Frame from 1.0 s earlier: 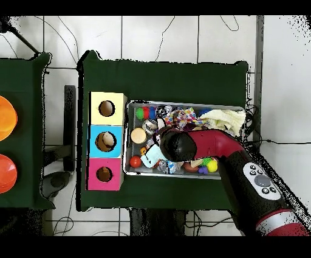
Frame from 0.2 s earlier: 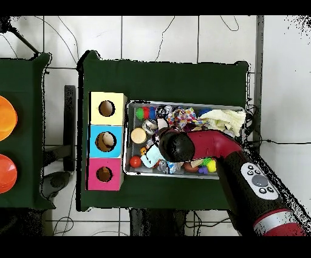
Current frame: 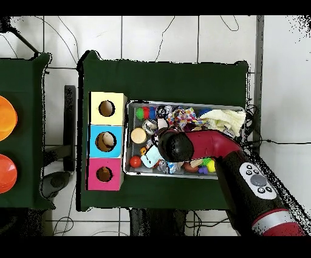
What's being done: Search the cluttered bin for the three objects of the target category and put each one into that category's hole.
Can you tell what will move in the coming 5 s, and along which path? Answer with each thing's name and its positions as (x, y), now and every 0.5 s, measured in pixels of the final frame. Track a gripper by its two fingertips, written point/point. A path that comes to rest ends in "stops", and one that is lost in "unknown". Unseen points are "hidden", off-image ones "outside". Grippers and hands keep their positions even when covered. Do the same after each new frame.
gripper: (159, 134)/(167, 130) (152, 131)/(160, 127) (147, 122)/(156, 118) (150, 112)/(159, 108) (154, 112)/(163, 109) (167, 120)/(176, 117) (169, 126)/(178, 123) (166, 127)/(175, 124) (166, 128)/(174, 124) (165, 127)/(174, 124) (170, 125)/(178, 123)

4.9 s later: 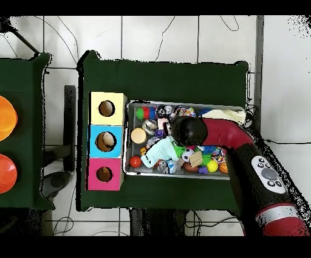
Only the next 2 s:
gripper: (170, 125)/(179, 123) (180, 123)/(189, 121) (184, 125)/(193, 123) (185, 136)/(194, 133) (182, 144)/(190, 141)

